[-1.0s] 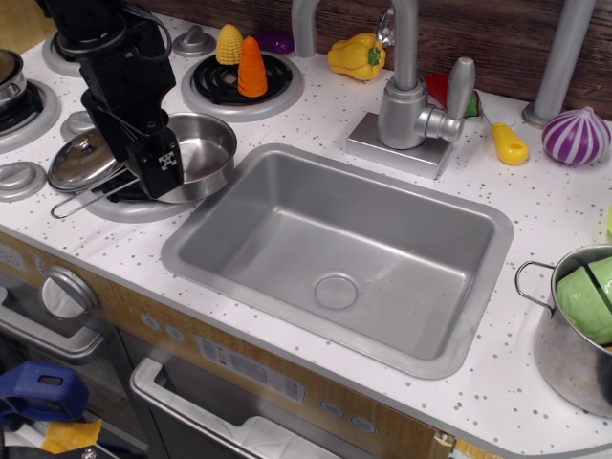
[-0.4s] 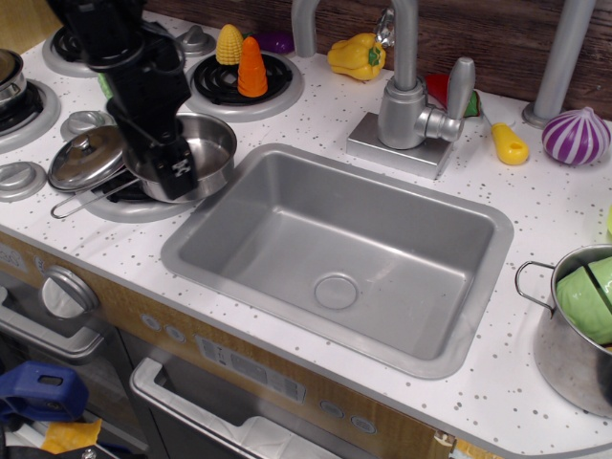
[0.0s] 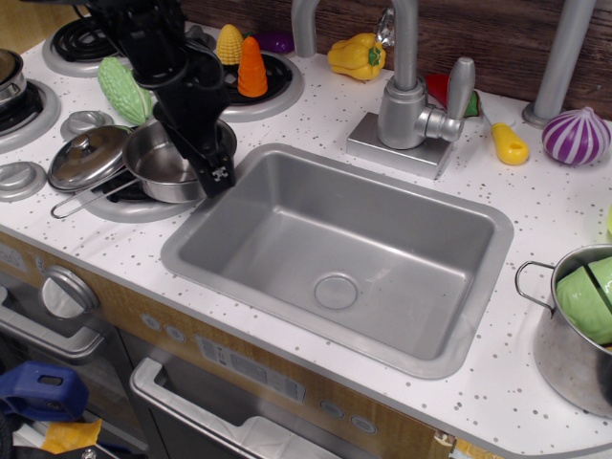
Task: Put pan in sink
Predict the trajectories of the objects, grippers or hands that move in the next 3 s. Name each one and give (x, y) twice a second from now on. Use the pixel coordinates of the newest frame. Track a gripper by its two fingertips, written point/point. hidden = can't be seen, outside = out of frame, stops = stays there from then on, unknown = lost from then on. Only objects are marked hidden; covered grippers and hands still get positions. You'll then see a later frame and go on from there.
small steel pan with wire handle: (176, 160) (176, 160) (181, 152) (258, 162) (315, 177) (334, 208) (333, 234)
black robot gripper: (219, 192)/(186, 161) (220, 200)/(187, 170) (211, 198)/(202, 189) (302, 210)/(290, 201) (369, 222)/(355, 215) (382, 248)/(371, 241) (371, 262)/(361, 254)

